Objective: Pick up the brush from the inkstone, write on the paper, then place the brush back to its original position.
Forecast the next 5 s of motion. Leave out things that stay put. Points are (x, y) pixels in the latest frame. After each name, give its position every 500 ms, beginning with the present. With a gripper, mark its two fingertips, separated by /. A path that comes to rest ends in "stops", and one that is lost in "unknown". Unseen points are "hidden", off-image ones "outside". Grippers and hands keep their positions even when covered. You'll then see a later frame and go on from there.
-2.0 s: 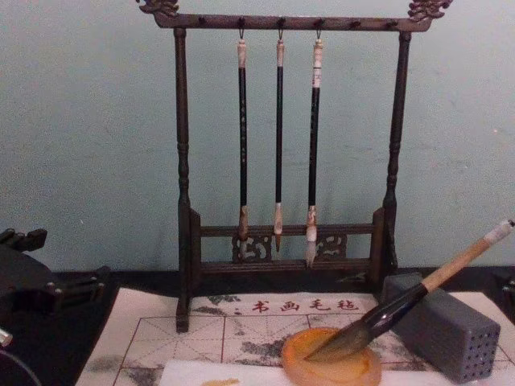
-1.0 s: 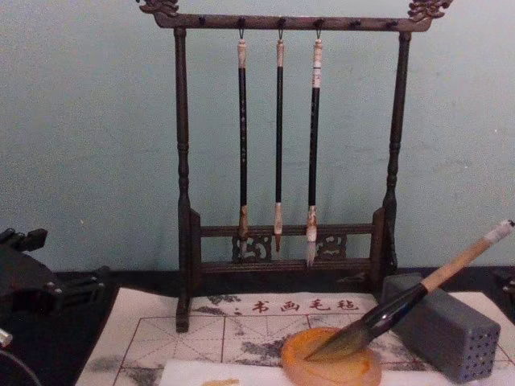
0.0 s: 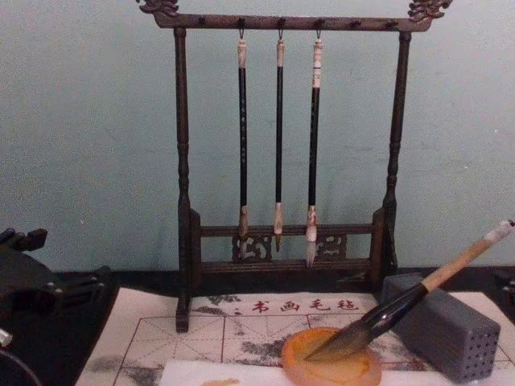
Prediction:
robot's right gripper: (500, 274)/outside (500, 272)/outside (492, 265)/outside (478, 247)/outside (467, 237)/(506, 282) (451, 232)/(486, 281) (438, 225)/(472, 273) (432, 223)/(466, 271) (431, 224)/(465, 272) (435, 230)/(460, 265) (444, 241)/(454, 256)

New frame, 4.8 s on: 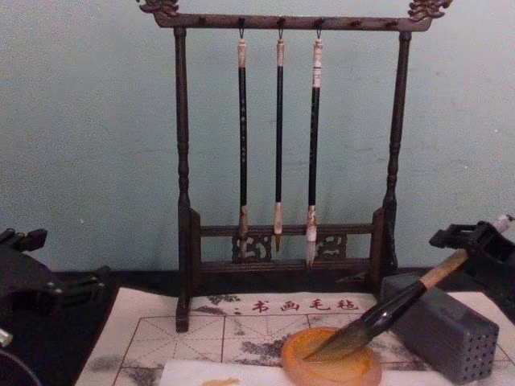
large calligraphy brush with wooden handle: (403, 297) (403, 295) (402, 289) (400, 271) (396, 256) (393, 241) (385, 245) (383, 248) (392, 237) (402, 226) (402, 217)
robot's right gripper: (440, 237)/(456, 260) (446, 244)/(453, 253) (446, 241)/(453, 251) (443, 212)/(450, 221) (431, 195)/(439, 201) (417, 172)/(426, 175) (405, 181)/(414, 184) (405, 186)/(414, 189) (412, 181)/(422, 184) (422, 173)/(432, 175) (432, 146)/(441, 149)

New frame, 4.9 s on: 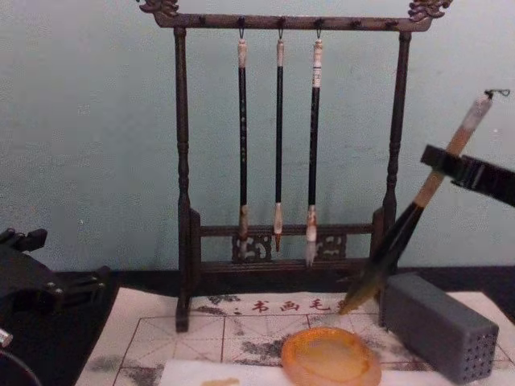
large calligraphy brush with wooden handle: (410, 217) (374, 217) (338, 218) (312, 232) (295, 255) (286, 265) (282, 269) (279, 272) (278, 275) (279, 281) (284, 291)
robot's right gripper: (432, 151)/(442, 154) (408, 140)/(416, 144) (358, 142)/(366, 144) (326, 159)/(334, 157) (304, 187)/(312, 182) (292, 201)/(301, 196) (287, 207)/(296, 201) (284, 210)/(293, 203) (281, 212)/(289, 206) (280, 218)/(289, 211) (285, 229)/(294, 222)

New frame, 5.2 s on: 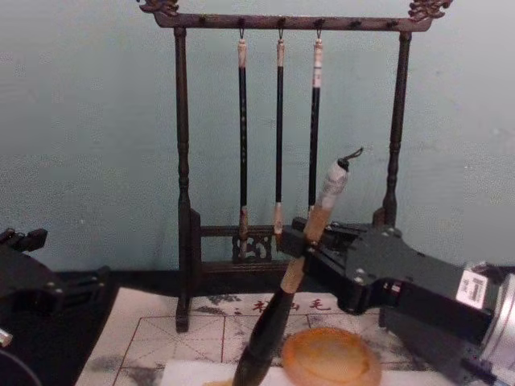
large calligraphy brush with wooden handle: (286, 294) (291, 296) (325, 252) (359, 208) (396, 197) (415, 235) (409, 254) (396, 266) (389, 275) (389, 282) (391, 286)
robot's right gripper: (288, 232)/(296, 225) (293, 233)/(301, 225) (302, 214)/(310, 206) (354, 135)/(362, 132) (424, 130)/(431, 133) (449, 172)/(456, 177) (444, 193)/(450, 199) (435, 205)/(441, 213) (430, 219)/(436, 227) (430, 229)/(436, 238) (433, 234)/(439, 243)

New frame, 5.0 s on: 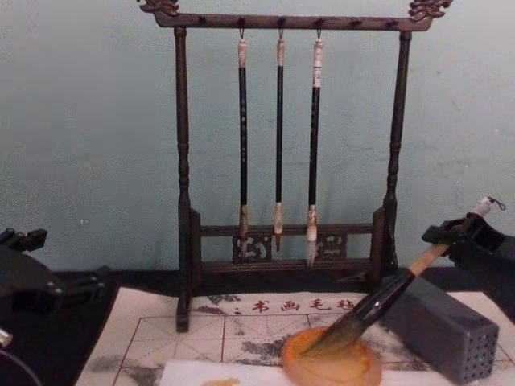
robot's right gripper: (433, 234)/(439, 243) (439, 237)/(444, 246) (440, 238)/(446, 247) (439, 236)/(447, 248) (430, 225)/(452, 259) (427, 218)/(457, 265) (435, 219)/(466, 266) (467, 220)/(501, 263) (448, 256)/(499, 267) (433, 295)/(491, 269) (431, 301)/(490, 272)

